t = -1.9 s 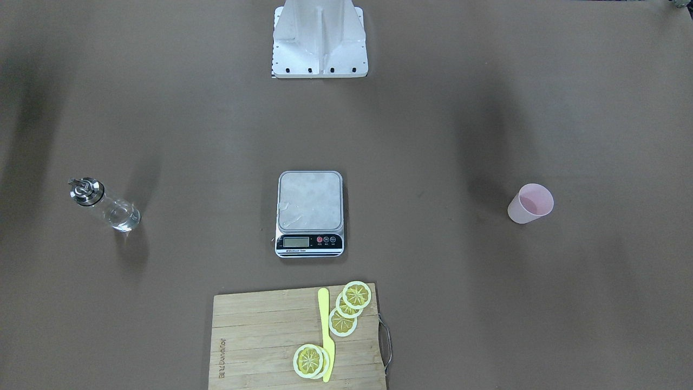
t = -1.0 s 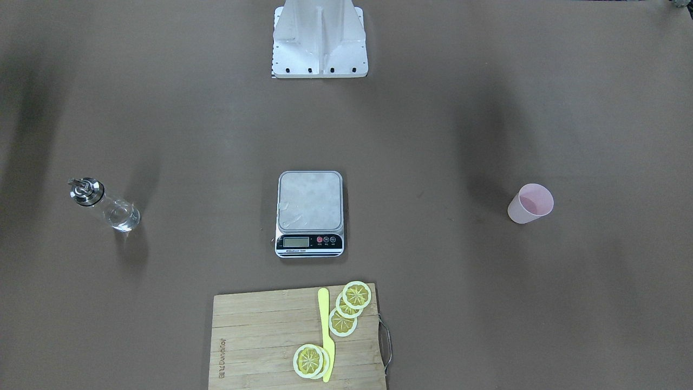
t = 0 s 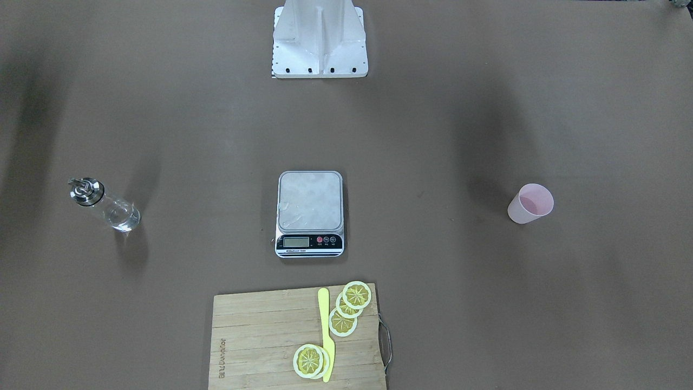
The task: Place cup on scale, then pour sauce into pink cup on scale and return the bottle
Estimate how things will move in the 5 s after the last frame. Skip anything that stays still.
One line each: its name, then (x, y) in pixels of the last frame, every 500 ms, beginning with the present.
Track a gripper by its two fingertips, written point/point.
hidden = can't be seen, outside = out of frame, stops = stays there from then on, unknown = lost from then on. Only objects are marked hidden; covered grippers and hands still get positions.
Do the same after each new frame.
pink plastic cup: (531, 204) (531, 204) (531, 204) (531, 204) (531, 204) (531, 204) (531, 203) (531, 199) (529, 194) (482, 187) (414, 182)
robot's left gripper: outside outside (680, 180)/(643, 188) (591, 195)/(557, 205) (567, 197)/(536, 204) (563, 197)/(538, 203) (555, 196)/(535, 200) (544, 197)/(537, 198) (547, 188)/(546, 188) (512, 185)/(511, 185) (404, 164)/(403, 165)

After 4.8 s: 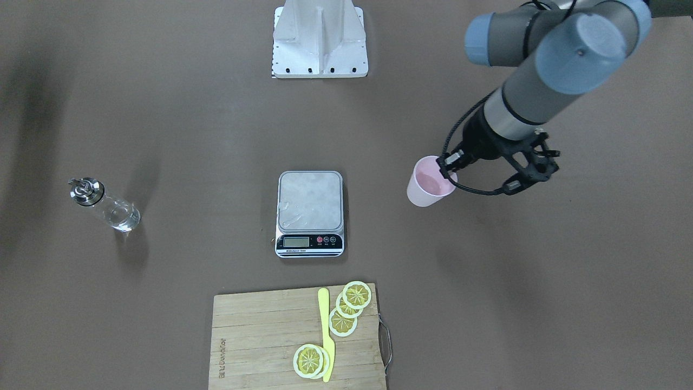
pink plastic cup: (431, 181) (391, 184) (351, 187) (311, 191) stops
robot's left gripper: (449, 173)/(448, 174) (359, 168)/(358, 169) (334, 186)/(333, 186) (326, 180)/(325, 180) (326, 179)/(325, 179) (346, 155)/(322, 167) (390, 133)/(355, 150) (410, 133)/(376, 150) (415, 135)/(382, 152) stops
robot's right gripper: outside outside outside outside outside outside outside (38, 94)/outside (95, 95)/(45, 109) (115, 126)/(66, 135) (111, 145)/(67, 155)

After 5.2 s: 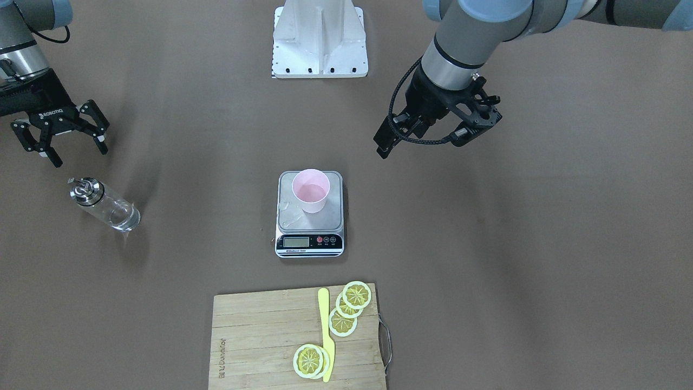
clear glass bottle with metal spout: (107, 206) (107, 206) (107, 206) (107, 206) (107, 206) (107, 207) (106, 207) (106, 209) (105, 211) (112, 215) (126, 221)
robot's right gripper: (105, 154)/(62, 165) (112, 171)/(67, 180) (128, 180)/(84, 191) (128, 194)/(86, 207) (130, 208)/(87, 219) (131, 211)/(89, 222) (128, 212)/(89, 223) (127, 213)/(96, 222) (126, 213)/(94, 225) (139, 223)/(106, 236) (150, 231)/(114, 244)

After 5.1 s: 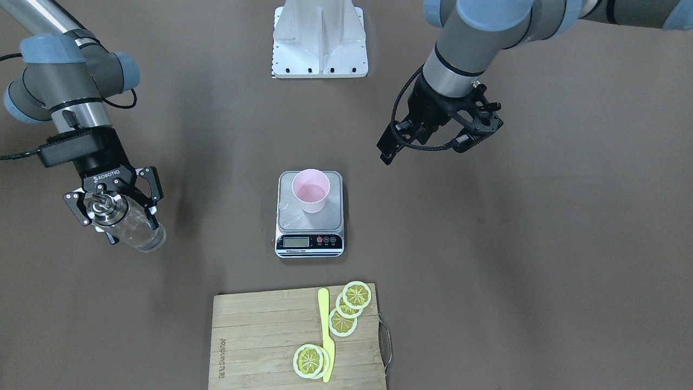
clear glass bottle with metal spout: (128, 222) (168, 210) (190, 204) (201, 200) (211, 198) (220, 201) (225, 204) (229, 208) (231, 210) (231, 206) (233, 199)
robot's left gripper: (419, 142)/(387, 160) (444, 153)/(409, 168) (459, 158)/(424, 173) (465, 160)/(430, 175) (471, 161)/(436, 176) stops
robot's right gripper: (152, 231)/(116, 244) (189, 226)/(153, 236) (200, 214)/(170, 218) (206, 207)/(183, 206) (216, 211)/(198, 209) (221, 215)/(207, 212) (229, 224)/(217, 222) (226, 227)/(217, 225) (229, 226)/(223, 223) (226, 222)/(224, 217) (226, 216)/(226, 209)

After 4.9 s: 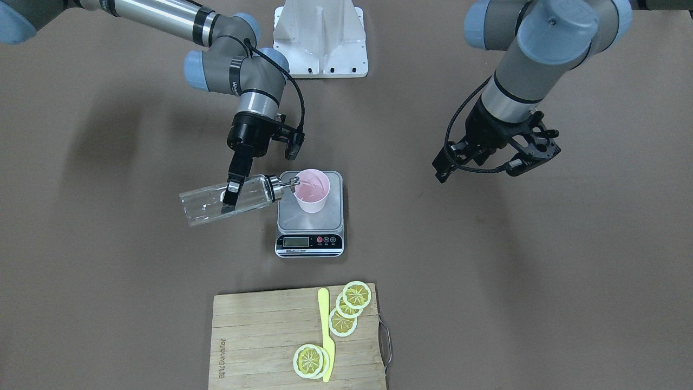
clear glass bottle with metal spout: (233, 199) (235, 200) (236, 200) (233, 205) (204, 213) (149, 215) (104, 210) (74, 211) stops
robot's right gripper: (226, 217)/(226, 210) (226, 215)/(226, 207) (236, 217)/(228, 210) (242, 220)/(225, 215) (221, 233)/(188, 233) (166, 234)/(127, 237) (124, 224)/(88, 228) (92, 223)/(58, 225) stops

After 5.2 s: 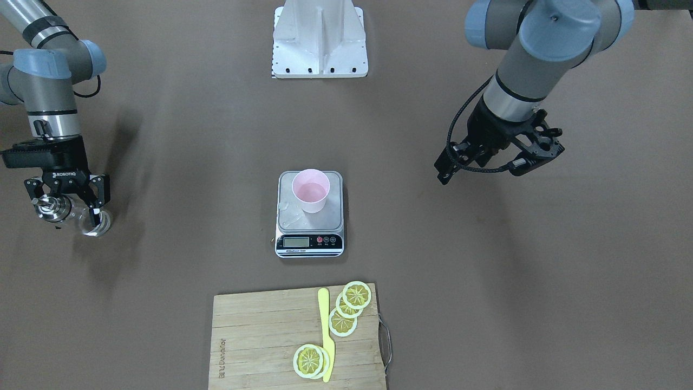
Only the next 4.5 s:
robot's left gripper: (478, 164)/(443, 179) (478, 165)/(444, 180) (479, 165)/(444, 180) (479, 165)/(444, 180) (479, 165)/(445, 180) (480, 165)/(445, 180) (479, 165)/(444, 180) (481, 164)/(446, 178) (544, 193)/(505, 207) outside/(660, 197)
robot's right gripper: (94, 226)/(62, 227) (100, 223)/(56, 224) (98, 219)/(54, 220) (97, 202)/(54, 204) (95, 174)/(53, 176) (85, 130)/(43, 136) (26, 117)/outside outside outside outside

